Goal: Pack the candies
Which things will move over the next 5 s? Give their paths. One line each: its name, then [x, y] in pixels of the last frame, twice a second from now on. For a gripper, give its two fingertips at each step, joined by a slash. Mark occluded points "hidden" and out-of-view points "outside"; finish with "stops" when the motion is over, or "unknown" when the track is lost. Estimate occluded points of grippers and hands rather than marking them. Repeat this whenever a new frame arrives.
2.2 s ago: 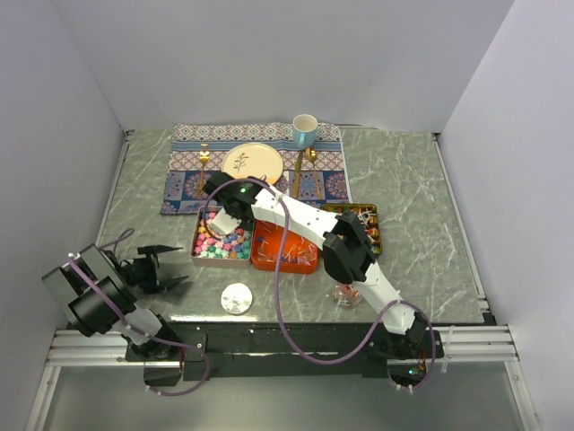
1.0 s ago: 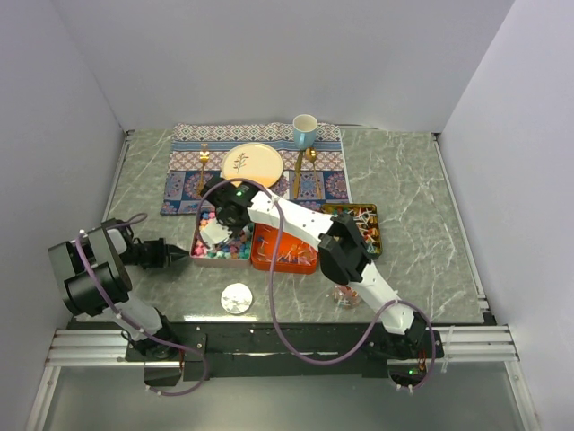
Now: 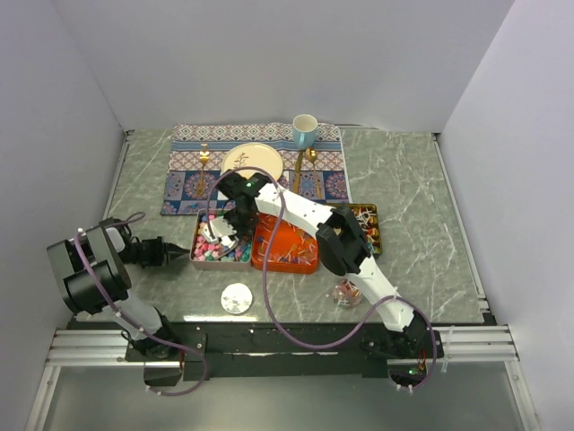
metal scoop: [222, 242] [223, 230] [224, 217] [233, 193] [333, 200] [363, 254] [372, 272] [381, 269] [384, 257] [386, 252] [380, 230]
robot's left gripper: [188, 251]/[188, 251] [176, 246]/[176, 246] [174, 241]/[174, 241] [163, 208]/[163, 208] [198, 163]/[198, 162] [211, 163]/[211, 163] [216, 164]/[217, 163] [220, 164]/[221, 164] [221, 167]/[222, 166] [221, 165]/[223, 163] [271, 168]/[272, 168]
robot's right gripper: [245, 232]/[242, 228] [246, 230]/[243, 226] [250, 225]/[248, 221] [260, 194]/[259, 189] [362, 209]/[363, 203] [394, 261]/[394, 255] [405, 274]/[404, 268] [418, 265]/[417, 259] [421, 253]/[419, 247] [424, 251]/[421, 245] [416, 224]/[416, 218]

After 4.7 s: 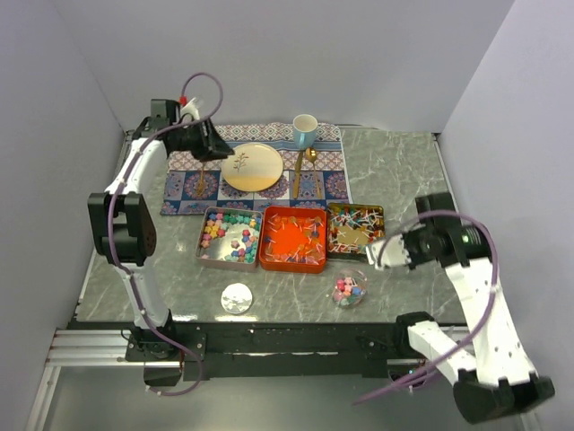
metal scoop: [387, 250] [373, 213] [372, 216] [373, 219] [371, 220] [368, 220] [364, 224] [359, 228] [350, 227] [351, 231] [345, 234]
orange tin of lollipops: [293, 239] [293, 239] [293, 239] [293, 239] [293, 239] [293, 239] [292, 239] [292, 239] [291, 239] [291, 239] [281, 239]
gold tin of lollipops: [356, 232] [356, 232] [356, 232] [358, 232] [358, 232] [357, 231] [355, 230] [355, 230] [354, 230] [353, 230] [345, 235]
robot's left gripper: [228, 156]/[235, 152] [287, 190]/[287, 190] [286, 201]/[286, 201] [291, 202]/[291, 202] [290, 205]/[290, 205] [289, 221]/[289, 221] [292, 222]/[292, 222] [294, 219]/[294, 219] stops
robot's right gripper: [426, 243]/[424, 237] [414, 216]/[414, 211] [411, 207]/[410, 202] [409, 209]/[408, 204] [405, 212]/[404, 207] [396, 220]/[396, 215] [392, 214]/[391, 209] [394, 212]/[391, 207] [378, 209]/[374, 205] [377, 218]/[374, 214] [362, 228]/[359, 224]

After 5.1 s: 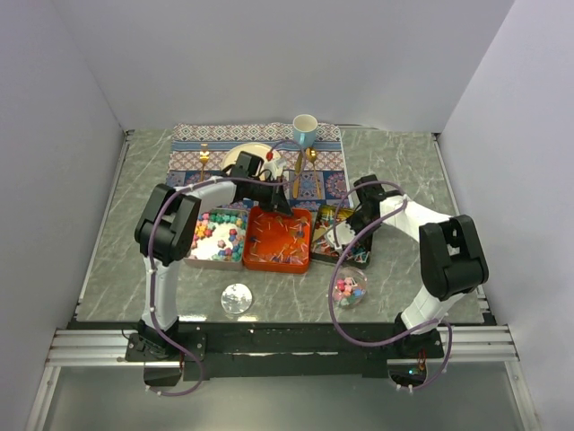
metal scoop: [343, 234] [339, 233] [336, 232] [333, 231] [334, 234] [335, 238] [333, 233] [338, 227] [352, 222] [375, 227] [380, 255]
silver tin of star candies: [217, 238] [211, 238] [209, 238] stops
robot's left gripper: [293, 215]/[293, 215] [293, 212]/[293, 212] [291, 214]/[291, 214] [294, 209]/[294, 209] [296, 206]/[296, 206] [296, 207]/[296, 207] [295, 207]/[295, 207] [295, 208]/[295, 208] [292, 200]/[292, 200] [267, 182]/[267, 182] [261, 180]/[261, 180]
robot's right gripper: [361, 229]/[358, 224] [358, 230]/[356, 226] [357, 232]/[355, 227] [359, 236]/[358, 231] [362, 247]/[360, 239] [361, 245]/[360, 242] [360, 242]/[360, 238] [362, 238]/[362, 232] [370, 231]/[372, 226] [407, 241]/[408, 235] [410, 259]/[410, 253]

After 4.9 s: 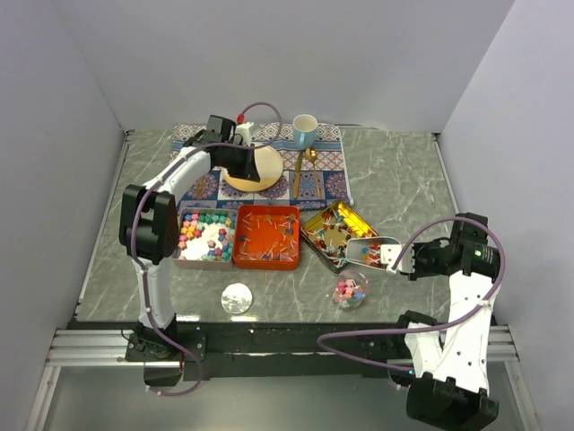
metal scoop: [378, 254] [384, 259] [379, 263] [377, 271] [380, 270] [382, 269] [382, 267] [383, 267] [378, 228] [375, 179] [383, 205]
robot's left gripper: [260, 180]/[260, 180] [260, 180]/[260, 180] [255, 177]/[255, 177] [254, 173]/[254, 173] [257, 173]/[257, 173] [253, 169]/[253, 169] [253, 168]/[253, 168] [254, 165]/[254, 165] [255, 165]/[255, 165] [257, 178]/[257, 178] [284, 217]/[290, 220]
robot's right gripper: [408, 258]/[408, 252] [414, 264]/[414, 257] [413, 264]/[412, 258] [409, 270]/[407, 264] [413, 265]/[411, 259] [412, 263]/[409, 257] [413, 256]/[410, 251] [415, 255]/[412, 250] [402, 226]/[400, 220] [392, 193]/[396, 191] [388, 223]/[394, 221]

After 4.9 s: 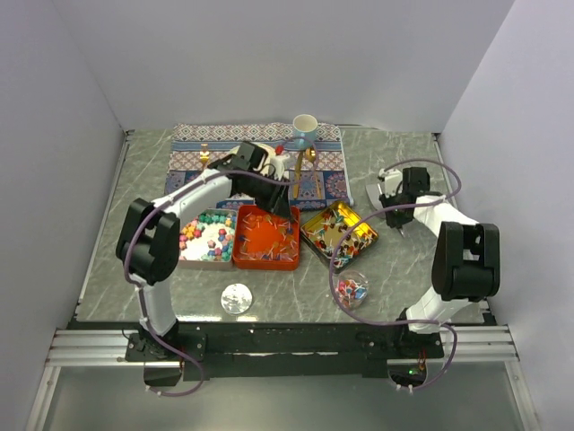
clear round jar: [350, 290] [350, 290] [350, 290] [349, 291] [334, 297] stops
robot's left gripper: [285, 214]/[291, 217] [279, 209]/[286, 212] [242, 196]/[246, 197] [225, 195]/[230, 195] [209, 191]/[220, 191] [200, 191]/[220, 190] [167, 170]/[191, 163] [145, 161]/[171, 152] [150, 175]/[175, 166] stops
robot's right gripper: [388, 222]/[393, 221] [387, 224]/[411, 213] [389, 276]/[389, 276] [368, 284]/[368, 284] [347, 289]/[347, 289] [345, 224]/[338, 202] [255, 248]/[235, 220] [254, 299]/[229, 280] [242, 304]/[219, 285] [250, 307]/[227, 289] [253, 309]/[229, 291]

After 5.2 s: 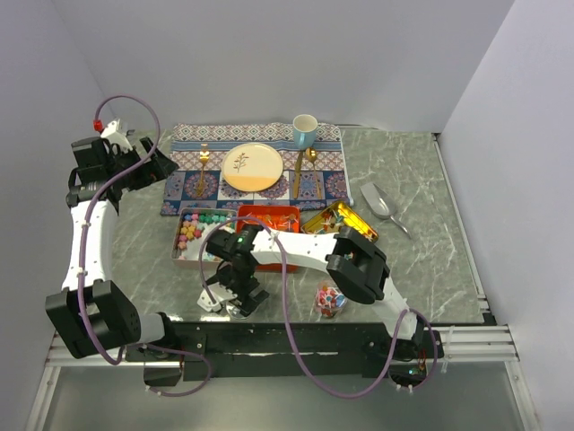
clear round jar: [330, 298] [330, 298] [330, 298] [330, 298] [330, 298] [330, 298] [330, 298] [340, 298] [353, 299] stops
robot's left gripper: [153, 174]/[177, 165] [155, 178]/[178, 169] [155, 180]/[179, 171] [158, 178]/[181, 170] [199, 174]/[221, 188] [289, 297]/[294, 329] [309, 290]/[320, 319] [332, 290]/[343, 320] [340, 290]/[351, 319] [345, 288]/[354, 318] [348, 289]/[353, 319]
robot's right gripper: [252, 311]/[227, 293] [252, 314]/[227, 297] [256, 319]/[231, 302] [256, 314]/[234, 296] [298, 226]/[293, 198] [342, 228]/[347, 197] [350, 233]/[358, 202] [360, 252]/[367, 222] [373, 270]/[377, 240] [380, 279]/[376, 248] [372, 288]/[355, 260]

